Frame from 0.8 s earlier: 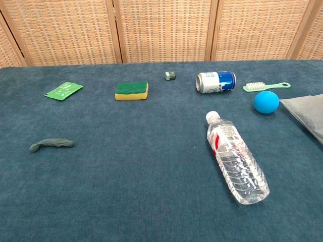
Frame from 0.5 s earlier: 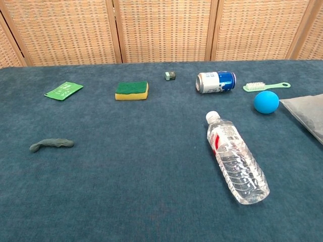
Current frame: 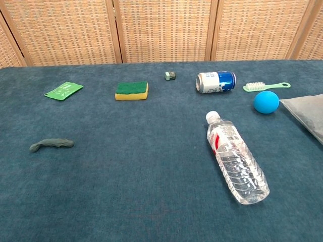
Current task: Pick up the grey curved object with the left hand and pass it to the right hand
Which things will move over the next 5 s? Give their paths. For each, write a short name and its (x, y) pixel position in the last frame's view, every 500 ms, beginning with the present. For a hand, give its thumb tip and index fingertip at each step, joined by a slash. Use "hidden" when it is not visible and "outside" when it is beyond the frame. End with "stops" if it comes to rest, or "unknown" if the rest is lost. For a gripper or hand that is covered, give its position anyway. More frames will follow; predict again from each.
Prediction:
grey curved clay strip: (51, 144) (51, 144) (51, 144) (51, 144) (50, 144) (48, 146) (47, 140) (59, 112) (109, 85) (174, 76) (210, 70)
left robot hand: outside (21, 141)/(25, 130) (36, 149)/(39, 139) (37, 149)/(38, 140) (39, 151)/(41, 141) (38, 149)/(38, 142) (38, 142)/(38, 137) (54, 120)/(53, 113) (105, 98)/(103, 90) (167, 91)/(164, 83) (202, 87)/(198, 80)
right robot hand: outside outside outside outside outside outside outside outside (322, 73)/(311, 36) (287, 72)/(269, 35) (250, 73)/(231, 39)

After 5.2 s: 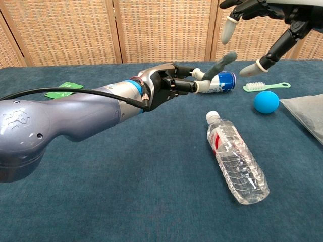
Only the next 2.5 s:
grey curved clay strip: (218, 67) (224, 66) (224, 65) (225, 62) (227, 60) (227, 57)
left robot hand: (210, 84)/(206, 79) (219, 86)/(215, 80) (218, 85)/(215, 79) (219, 86)/(215, 79) (217, 85)/(213, 78) (214, 83)/(210, 77)
right robot hand: (241, 74)/(224, 43) (229, 63)/(220, 43) (230, 61)/(224, 48) (230, 56)/(226, 51) (233, 52)/(230, 49) (238, 47)/(235, 43)

